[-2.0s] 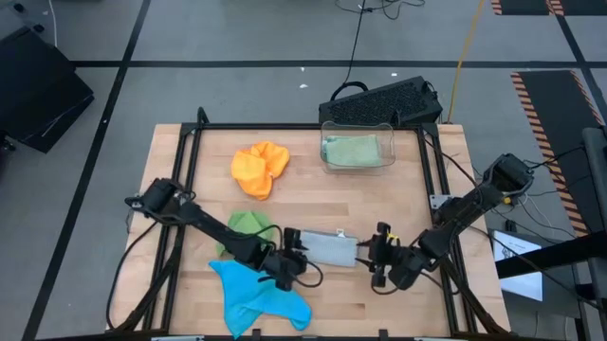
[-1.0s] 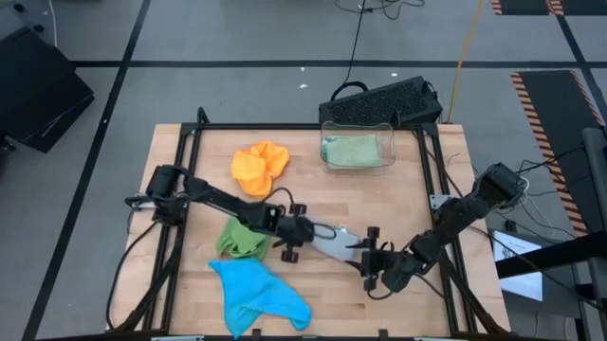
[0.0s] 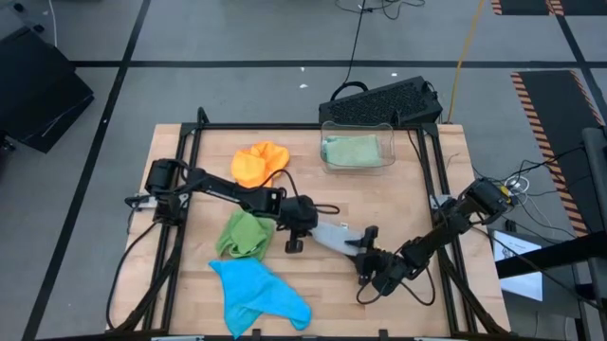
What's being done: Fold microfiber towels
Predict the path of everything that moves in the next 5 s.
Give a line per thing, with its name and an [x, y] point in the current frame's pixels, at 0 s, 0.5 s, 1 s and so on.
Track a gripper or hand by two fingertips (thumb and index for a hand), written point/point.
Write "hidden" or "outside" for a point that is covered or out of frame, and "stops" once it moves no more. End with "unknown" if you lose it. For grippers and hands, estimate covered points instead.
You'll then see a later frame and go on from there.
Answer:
light gray towel: [336, 238] [342, 206] [351, 148] [348, 128] [348, 129] [348, 131] [348, 134] [348, 139] [348, 145] [348, 150] [347, 154]
clear plastic container: [358, 148] [358, 148] [358, 148] [358, 148] [358, 148] [358, 148] [358, 149] [358, 152] [358, 154] [359, 159] [359, 161]
pale green folded towel: [352, 152] [352, 152] [352, 152] [352, 152] [352, 152] [352, 152] [352, 153] [352, 155] [353, 158] [354, 163] [353, 165]
hand on the left: outside outside outside [287, 339]/[292, 336] [291, 339]/[297, 333] [294, 338]/[301, 330] [295, 338]/[303, 329] [294, 339]/[302, 333] [292, 339]/[302, 337] outside outside
robot's left gripper: [312, 232]/[312, 234] [322, 206]/[322, 208] [329, 149]/[329, 151] [327, 130]/[327, 132] [329, 130]/[329, 132] [326, 130]/[326, 132] [327, 137]/[327, 139] [328, 143]/[328, 145] [330, 148]/[329, 152] [330, 155]/[329, 159] [329, 156]/[328, 163]
robot's right gripper: [345, 250]/[346, 240] [352, 213]/[352, 211] [368, 154]/[369, 153] [366, 130]/[367, 129] [369, 121]/[369, 120] [367, 122]/[367, 120] [366, 132]/[366, 130] [365, 139]/[365, 135] [365, 145]/[365, 141] [364, 151]/[364, 142] [363, 156]/[364, 147]

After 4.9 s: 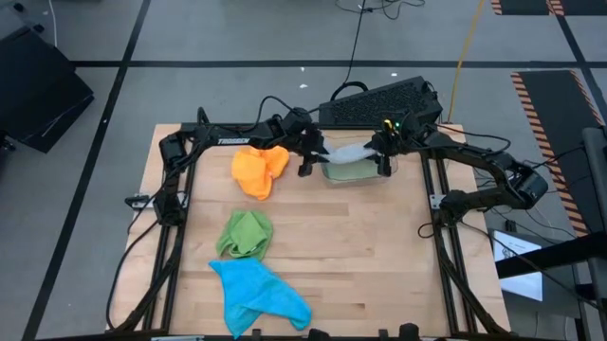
robot's left gripper: [329, 156]/[328, 162] [331, 158]/[330, 169] [330, 156]/[330, 165] [340, 160]/[340, 165] [335, 156]/[335, 156] [325, 156]/[326, 157] [327, 170]/[328, 170] [323, 188]/[323, 188] [326, 184]/[326, 185] [317, 187]/[317, 188] [287, 211]/[288, 215]
robot's right gripper: [363, 156]/[364, 147] [365, 158]/[367, 149] [366, 164]/[369, 152] [367, 152]/[371, 140] [350, 167]/[350, 166] [341, 163]/[341, 163] [339, 152]/[339, 152] [358, 150]/[358, 150] [360, 147]/[360, 147] [367, 138]/[367, 138] [364, 186]/[364, 186]

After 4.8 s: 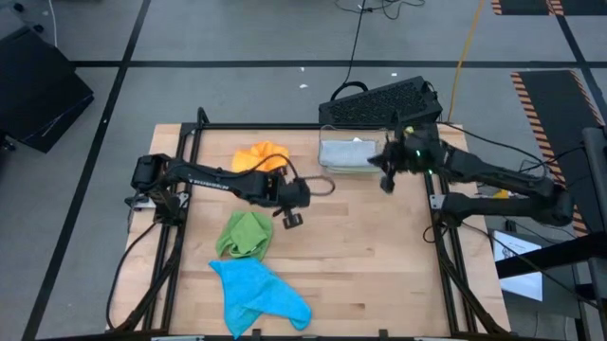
bright green towel: [246, 235] [246, 235] [246, 235] [247, 234] [279, 223] [311, 228] stops
robot's left gripper: [296, 196]/[296, 198] [276, 234]/[279, 245] [248, 234]/[254, 245] [257, 232]/[259, 235] [282, 212]/[283, 213] [304, 201]/[304, 201] [306, 212]/[306, 212] [310, 205]/[311, 206] [320, 227]/[320, 229] [326, 242]/[326, 246] [316, 244]/[317, 257]
robot's right gripper: [367, 161]/[367, 161] [359, 212]/[359, 212] [352, 228]/[352, 228] [344, 232]/[344, 232] [354, 237]/[354, 237] [375, 235]/[375, 235] [362, 229]/[362, 226] [340, 246]/[341, 236] [317, 232]/[321, 223] [320, 241]/[321, 236] [327, 247]/[327, 247]

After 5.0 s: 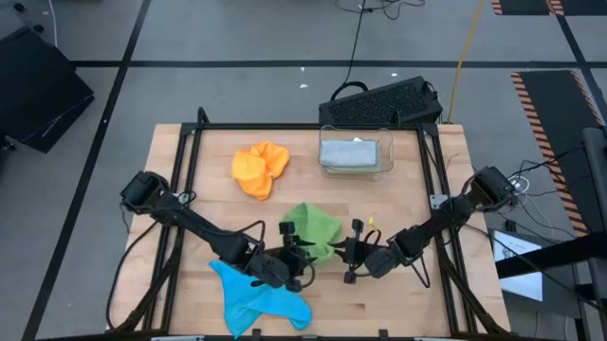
robot's left gripper: [316, 244]/[317, 257] [315, 245]/[318, 257] [328, 235]/[332, 245] [327, 227]/[328, 228] [326, 215]/[326, 215] [323, 197]/[324, 198] stops
robot's right gripper: [327, 247]/[327, 247] [338, 239]/[338, 238] [335, 229]/[335, 229] [335, 222]/[335, 221] [339, 238]/[342, 230] [322, 257]/[325, 248] [306, 261]/[310, 251] [305, 249]/[306, 245] [315, 251]/[315, 251] [303, 257]/[308, 246] [303, 250]/[303, 250]

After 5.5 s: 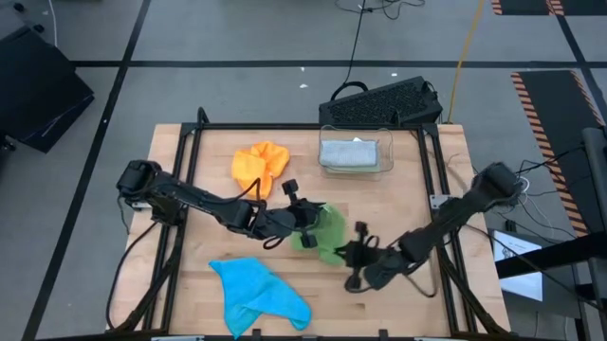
bright green towel: [320, 234] [327, 242] [334, 250] [341, 258] [331, 236] [322, 215] [320, 233] [319, 251] [322, 248] [330, 211] [334, 189]
robot's left gripper: [326, 204]/[326, 204] [323, 202]/[323, 202] [323, 230]/[323, 231] [304, 269]/[304, 270] [287, 197]/[287, 197] [277, 180]/[277, 180] [298, 220]/[298, 220] [291, 271]/[291, 272] [283, 190]/[283, 191] [295, 181]/[295, 181] [293, 155]/[293, 155]
robot's right gripper: [332, 251]/[332, 251] [377, 196]/[377, 196] [382, 192]/[382, 192] [384, 237]/[384, 237] [374, 205]/[374, 205] [359, 194]/[359, 194] [352, 219]/[352, 219] [387, 263]/[387, 263] [366, 212]/[366, 212] [370, 185]/[370, 184] [381, 167]/[381, 167]

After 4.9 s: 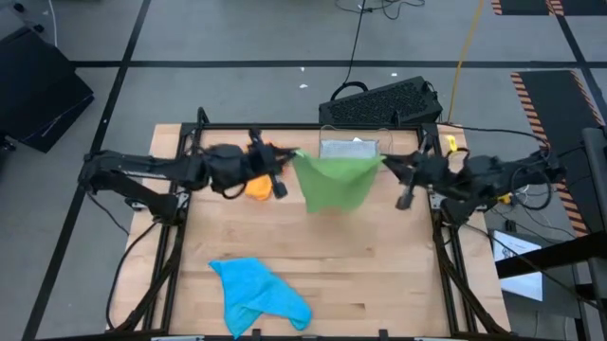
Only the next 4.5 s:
bright green towel: [337, 181] [323, 219] [315, 244] [313, 247] [310, 241] [310, 240] stops
robot's left gripper: [301, 151]/[302, 151] [284, 230]/[284, 230] [283, 274]/[283, 275] [277, 262]/[277, 262] [268, 234]/[268, 234] [269, 228]/[270, 229] [271, 224]/[275, 233] [291, 246]/[293, 252] [285, 246]/[286, 251] [293, 236]/[294, 241]
robot's right gripper: [379, 157]/[379, 157] [373, 225]/[373, 225] [376, 265]/[376, 265] [360, 247]/[360, 246] [347, 216]/[347, 216] [346, 213]/[346, 213] [348, 211]/[351, 202] [347, 239]/[346, 234] [335, 247]/[335, 246] [321, 249]/[321, 248]

